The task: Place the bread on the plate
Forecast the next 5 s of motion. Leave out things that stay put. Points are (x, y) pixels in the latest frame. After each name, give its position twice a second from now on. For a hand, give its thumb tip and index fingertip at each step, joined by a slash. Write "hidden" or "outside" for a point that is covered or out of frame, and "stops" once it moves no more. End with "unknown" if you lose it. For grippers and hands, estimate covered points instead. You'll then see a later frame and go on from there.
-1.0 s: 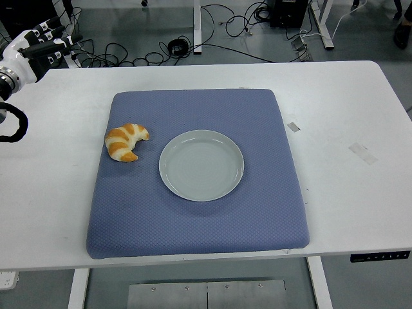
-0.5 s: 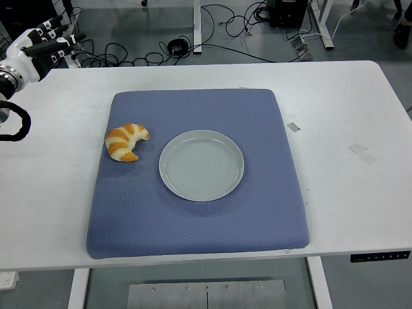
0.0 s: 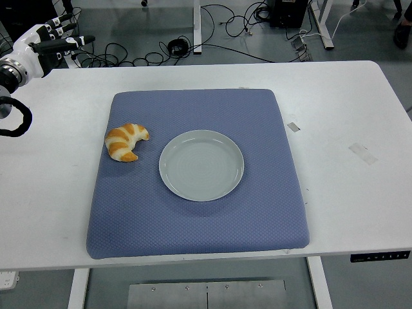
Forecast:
croissant: (126, 142) (126, 142) (126, 142) (126, 142) (126, 142) (126, 142) (126, 142) (126, 142) (126, 143) (125, 148) (123, 151)
black and white robot hand: (95, 38)/(73, 15) (95, 24)/(71, 1) (94, 18)/(69, 0) (99, 17)/(75, 0) (111, 41)/(92, 18) (123, 95)/(115, 61) (127, 127)/(126, 90) (133, 139)/(133, 103) (135, 147)/(138, 116) (134, 146)/(139, 125) (133, 143)/(139, 130)

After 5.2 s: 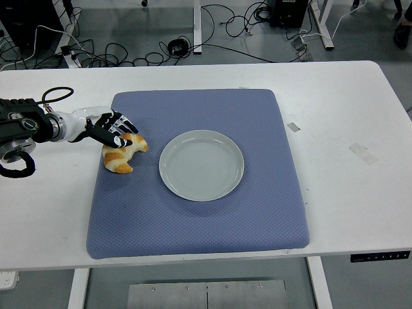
croissant: (123, 152) (125, 141) (148, 126) (182, 132) (194, 147) (196, 156) (196, 160) (199, 164) stops
black and white robot hand: (133, 143)/(138, 132) (134, 132)/(140, 121) (157, 117)/(164, 106) (191, 122)/(198, 110) (203, 137)/(211, 126) (205, 146)/(213, 134) (204, 149)/(212, 135) (203, 151)/(212, 130) (207, 147)/(214, 107) (192, 113)/(192, 74) (161, 74)/(151, 43)

